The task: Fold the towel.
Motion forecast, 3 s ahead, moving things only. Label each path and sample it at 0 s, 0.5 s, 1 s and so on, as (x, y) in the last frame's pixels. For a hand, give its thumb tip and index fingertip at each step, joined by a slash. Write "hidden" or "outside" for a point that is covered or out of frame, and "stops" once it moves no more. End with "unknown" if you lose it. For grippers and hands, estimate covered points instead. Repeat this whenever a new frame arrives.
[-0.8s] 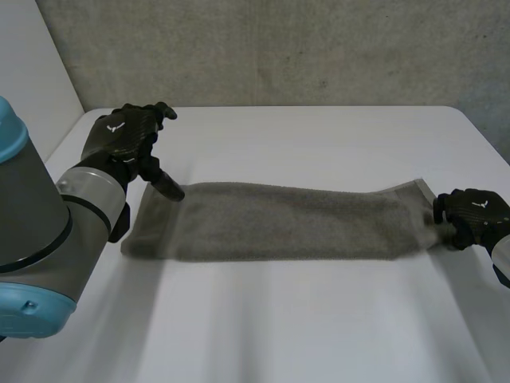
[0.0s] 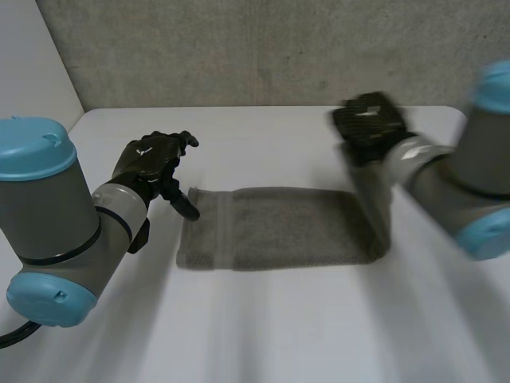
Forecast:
gray towel: (293, 224) (279, 226) (265, 228) (266, 227) (262, 231) (254, 239) (261, 240)
left black robot hand: (195, 216)/(196, 144) (195, 230)/(200, 160) (195, 244)/(205, 176) (196, 249)/(205, 182) (191, 226)/(197, 157) (192, 208)/(197, 139) (221, 255)/(231, 195)
right black robot hand: (355, 160)/(339, 134) (349, 203)/(329, 166) (343, 247)/(319, 199) (346, 254)/(330, 216) (298, 245)/(282, 212) (243, 247)/(218, 205) (291, 266)/(264, 206)

